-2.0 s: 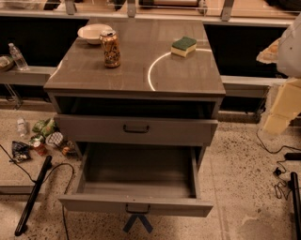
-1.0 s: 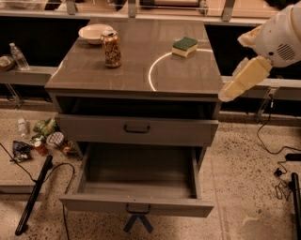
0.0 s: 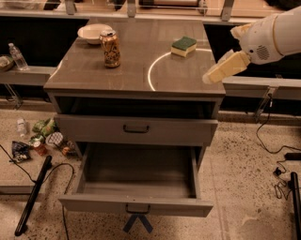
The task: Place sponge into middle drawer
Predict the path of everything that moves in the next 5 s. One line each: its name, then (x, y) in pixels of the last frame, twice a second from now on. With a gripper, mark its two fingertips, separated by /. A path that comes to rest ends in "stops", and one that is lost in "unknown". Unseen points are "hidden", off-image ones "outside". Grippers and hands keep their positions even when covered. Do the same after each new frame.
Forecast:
green and yellow sponge: (184, 46) (184, 46) (184, 46) (184, 46) (184, 46) (180, 47) (177, 47) (179, 45) (189, 41) (183, 45) (179, 46)
robot gripper: (206, 80)/(232, 31) (195, 63)/(231, 25) (186, 46)/(225, 24) (176, 44)/(212, 28) (166, 45)/(198, 31) (166, 45)/(188, 35) (166, 45)/(177, 39) (169, 45)/(178, 39) (179, 44)/(186, 37) (174, 51)/(180, 40) (170, 53)/(176, 42)

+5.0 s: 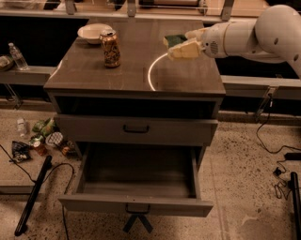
green and yellow sponge: (179, 46) (169, 65) (160, 84) (156, 109) (156, 130) (156, 151) (155, 157) (150, 169) (145, 171) (144, 172) (150, 181)
robot gripper: (170, 53)/(176, 42) (161, 72)/(166, 60) (153, 90)/(157, 78) (147, 116)/(152, 104) (147, 135)/(152, 124) (148, 156)/(152, 146) (147, 161)/(151, 152) (141, 172)/(146, 164) (136, 175)/(143, 165) (136, 174)/(149, 161) (143, 173)/(168, 159)

